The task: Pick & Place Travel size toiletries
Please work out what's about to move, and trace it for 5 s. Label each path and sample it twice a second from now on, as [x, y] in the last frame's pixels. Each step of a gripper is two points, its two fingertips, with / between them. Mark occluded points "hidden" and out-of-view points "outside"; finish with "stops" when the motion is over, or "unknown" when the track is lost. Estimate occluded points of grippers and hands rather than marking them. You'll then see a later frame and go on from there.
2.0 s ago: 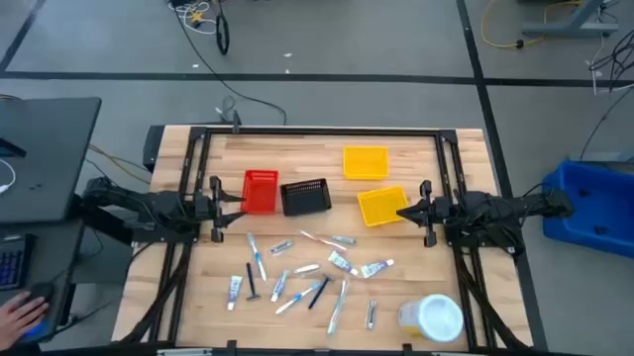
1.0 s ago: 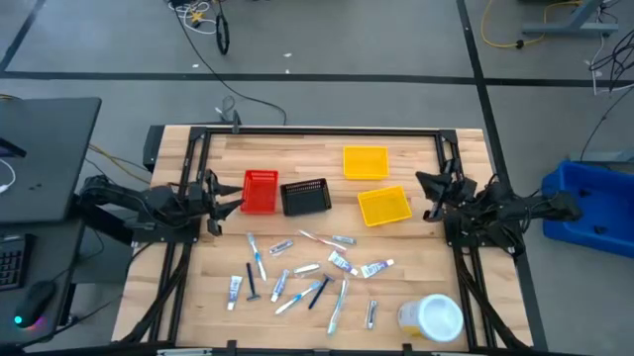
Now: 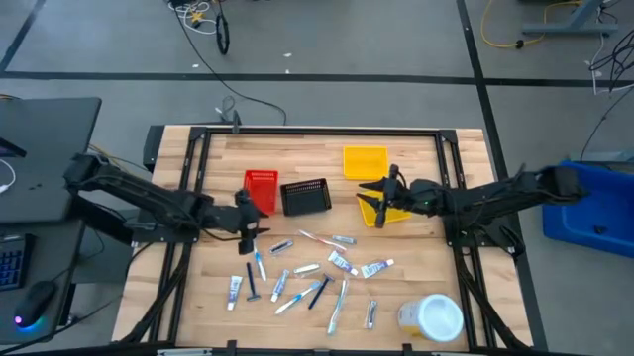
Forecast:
robot's left gripper: [269, 218]/[270, 230] [283, 235]/[284, 246] [286, 239]/[288, 250] [285, 241]/[286, 248] [287, 235]/[287, 239] [261, 192]/[262, 196] [263, 181]/[263, 185] [266, 185]/[266, 189] [265, 184]/[266, 192] [265, 187]/[266, 195] [266, 201]/[266, 210]

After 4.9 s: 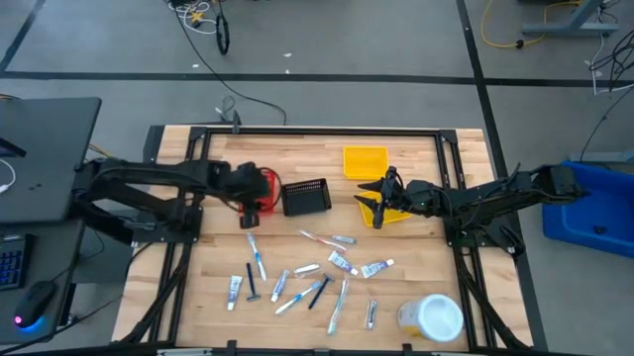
small toothpaste tube: [279, 285] [279, 285] [279, 285] [279, 284] [277, 282] [275, 281] [275, 280] [274, 280] [274, 279] [288, 253] [304, 216]
robot's left gripper: [266, 197]/[267, 206] [265, 229]/[264, 238] [273, 253]/[271, 261] [268, 272]/[267, 280] [277, 263]/[279, 270] [273, 271]/[275, 282] [272, 273]/[276, 285] [271, 275]/[275, 286] [268, 272]/[269, 279] [281, 255]/[282, 260] [306, 197]/[307, 202]

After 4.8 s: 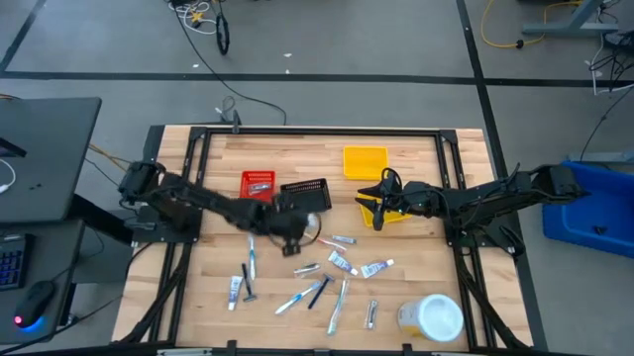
small toothpaste tube: [303, 226] [306, 200] [307, 190] [308, 200] stops
robot's left gripper: [301, 220]/[302, 225] [304, 182]/[306, 186] [306, 191]/[307, 195] [305, 198]/[306, 203] [306, 194]/[307, 203] [299, 194]/[299, 205] [298, 208]/[298, 218] stops
robot's right gripper: [355, 199]/[358, 191] [355, 198]/[357, 192] [356, 199]/[358, 194] [355, 203]/[357, 197] [355, 204]/[357, 198] [354, 214]/[355, 206] [345, 231]/[347, 220] [321, 243]/[323, 233] [321, 248]/[323, 238] [324, 243]/[324, 240] [319, 243]/[319, 241]

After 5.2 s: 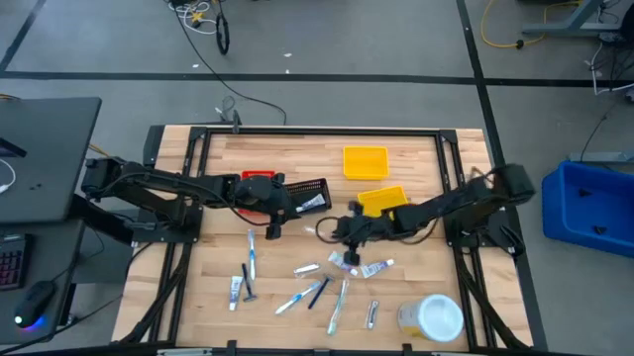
red and white toothbrush: [328, 235] [372, 191] [371, 181] [369, 172] stops
robot's left gripper: [302, 206]/[301, 217] [304, 202]/[303, 213] [304, 202]/[303, 213] [304, 202]/[303, 213] [304, 202]/[303, 213] [303, 202]/[303, 213] [303, 209]/[303, 220] [300, 224]/[299, 235] [300, 236]/[297, 248] stops
robot's right gripper: [334, 234]/[334, 233] [375, 186]/[375, 185] [376, 170]/[377, 168] [371, 169]/[372, 167] [369, 167]/[372, 160] [363, 171]/[368, 160] [354, 210]/[354, 199] [348, 259]/[346, 248] [329, 288]/[322, 273] [322, 305]/[316, 296] [323, 303]/[318, 294]

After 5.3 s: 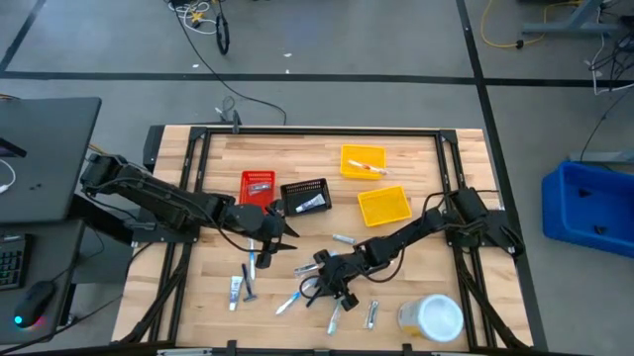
robot's right gripper: [320, 296]/[315, 288] [320, 295]/[316, 288] [318, 292]/[317, 289] [329, 270]/[328, 267] [375, 223]/[375, 220] [379, 213]/[379, 210] [376, 216]/[376, 213] [377, 219]/[376, 213] [367, 220]/[366, 210] [347, 232]/[347, 221] [330, 249]/[328, 233]

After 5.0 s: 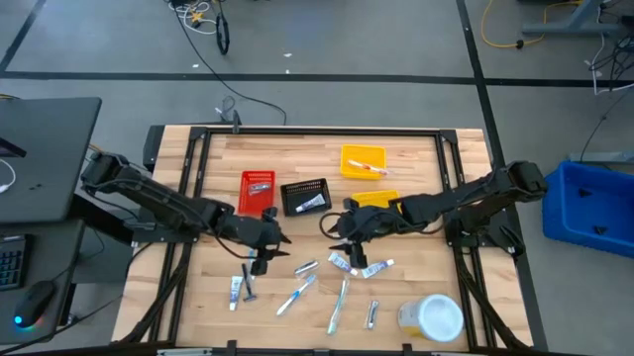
robot's left gripper: [291, 244]/[289, 255] [269, 247]/[268, 257] [249, 270]/[244, 280] [243, 281]/[237, 290] [248, 288]/[242, 295] [248, 290]/[242, 296] [258, 283]/[252, 289] [262, 279]/[256, 285] stops

